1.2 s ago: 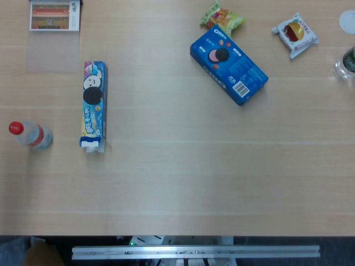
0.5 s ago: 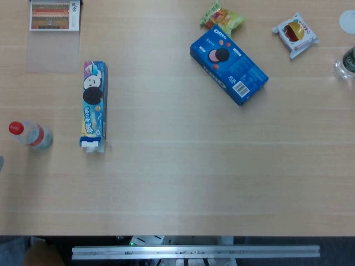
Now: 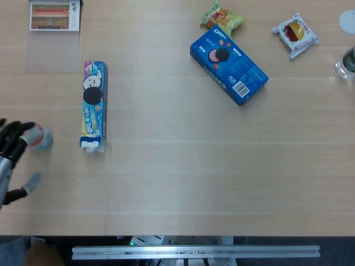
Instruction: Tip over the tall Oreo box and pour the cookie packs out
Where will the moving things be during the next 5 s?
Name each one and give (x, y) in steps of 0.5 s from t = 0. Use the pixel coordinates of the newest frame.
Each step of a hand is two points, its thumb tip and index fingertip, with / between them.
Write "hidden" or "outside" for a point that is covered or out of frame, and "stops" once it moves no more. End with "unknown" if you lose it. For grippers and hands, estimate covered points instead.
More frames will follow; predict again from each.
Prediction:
tall light-blue Oreo box: (94, 104) (94, 104) (94, 104) (94, 104) (94, 104) (94, 104) (101, 105) (107, 102) stops
five-fingered robot hand: (39, 175)/(41, 132) (79, 187)/(93, 148) (98, 181)/(115, 139) (102, 163)/(117, 120) (87, 153)/(100, 109) (77, 154)/(90, 111) (86, 164)/(101, 123) (113, 169)/(133, 128) (111, 144)/(134, 104) (104, 123)/(129, 87) (95, 111)/(119, 83)

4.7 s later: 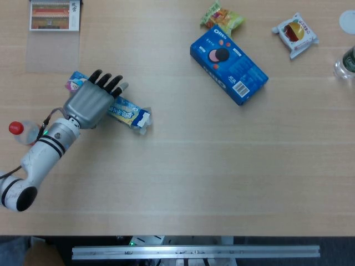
tall light-blue Oreo box: (108, 102) (108, 102) (106, 105) (107, 108) (114, 103) (130, 103) (122, 92) (104, 77) (90, 89) (89, 100) (90, 102)
dark-blue Oreo cookie pack: hidden hidden hidden hidden hidden hidden (172, 146) (190, 150) (193, 151) stops
five-fingered robot hand: (101, 117)/(127, 84) (91, 107)/(114, 82) (89, 106)/(108, 89) (89, 109)/(110, 93) (96, 106)/(117, 89) (115, 105)/(136, 93) (110, 97)/(131, 88) (95, 82)/(113, 68) (77, 95)/(95, 75) (72, 105)/(95, 67) (72, 106)/(85, 60)

